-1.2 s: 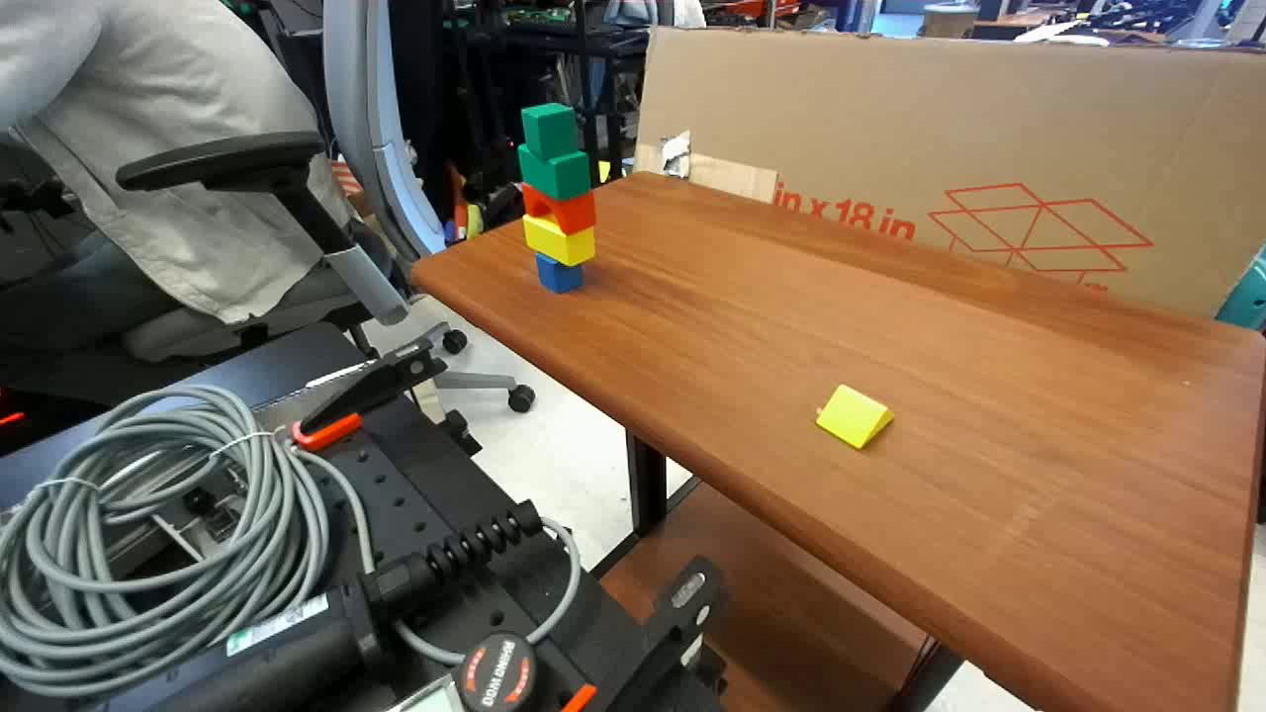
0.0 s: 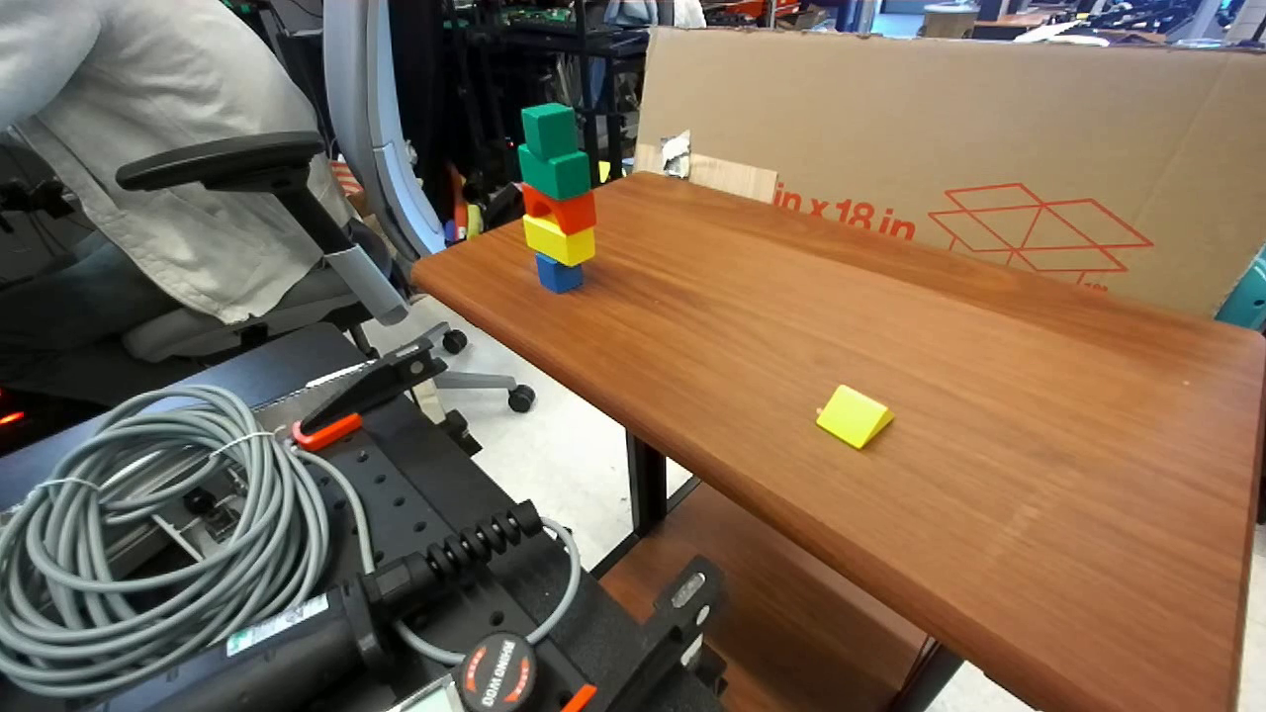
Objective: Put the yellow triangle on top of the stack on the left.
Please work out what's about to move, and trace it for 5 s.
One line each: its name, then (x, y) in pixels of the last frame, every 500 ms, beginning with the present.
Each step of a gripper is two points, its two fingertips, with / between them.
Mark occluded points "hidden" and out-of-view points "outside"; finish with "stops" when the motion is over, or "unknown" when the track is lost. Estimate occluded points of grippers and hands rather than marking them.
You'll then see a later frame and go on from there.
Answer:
yellow triangular block: (855, 415) (855, 415) (855, 415) (855, 415) (855, 415) (855, 415) (857, 413) (861, 409) (861, 416) (836, 355) hidden
black Robotiq gripper: outside outside outside (749, 300)/(948, 370) (776, 354)/(962, 434) (804, 403)/(978, 493) (809, 390)/(970, 473) (794, 383)/(933, 455) (823, 407)/(897, 446) (809, 349)/(868, 383) outside

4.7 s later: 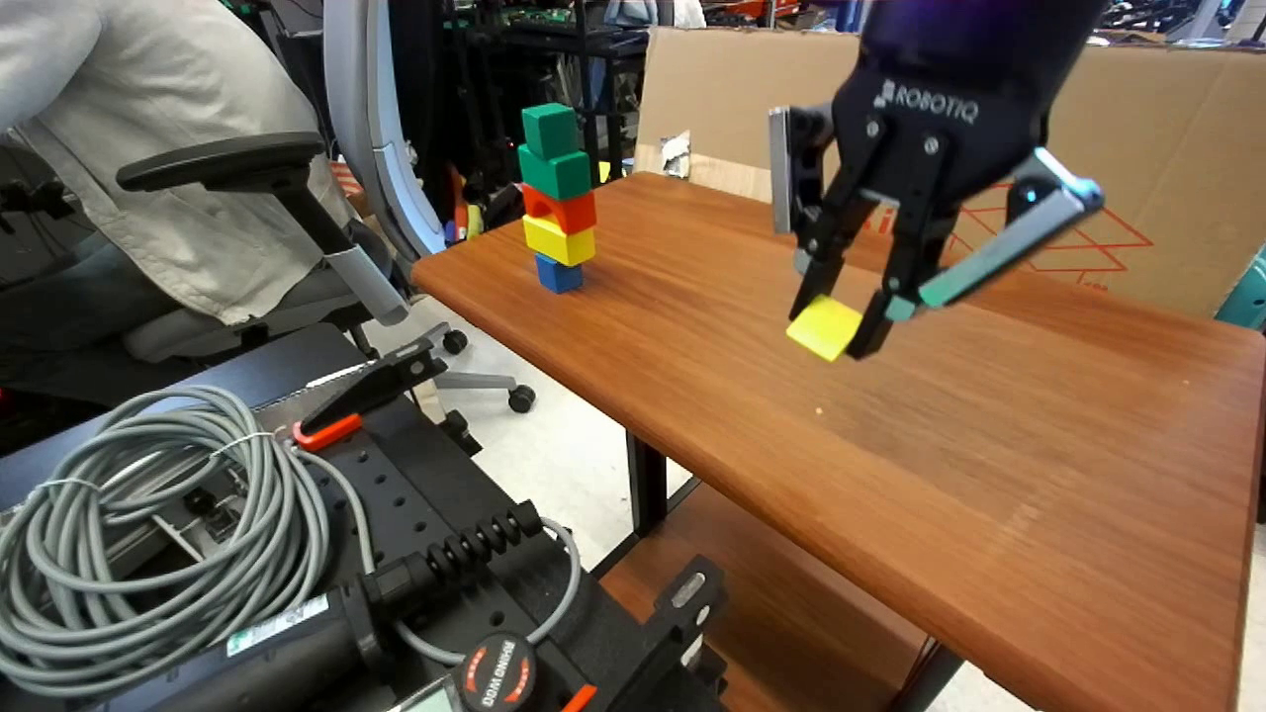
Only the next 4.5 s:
yellow triangular block: (825, 326) hidden hidden hidden hidden (525, 61) (532, 61) (536, 67) (537, 80) (538, 93)
black Robotiq gripper: (799, 320)/(858, 356) outside outside outside outside (519, 65)/(547, 77) (526, 67)/(554, 78) (530, 70)/(558, 83) (528, 76)/(560, 90) (527, 82)/(561, 97)

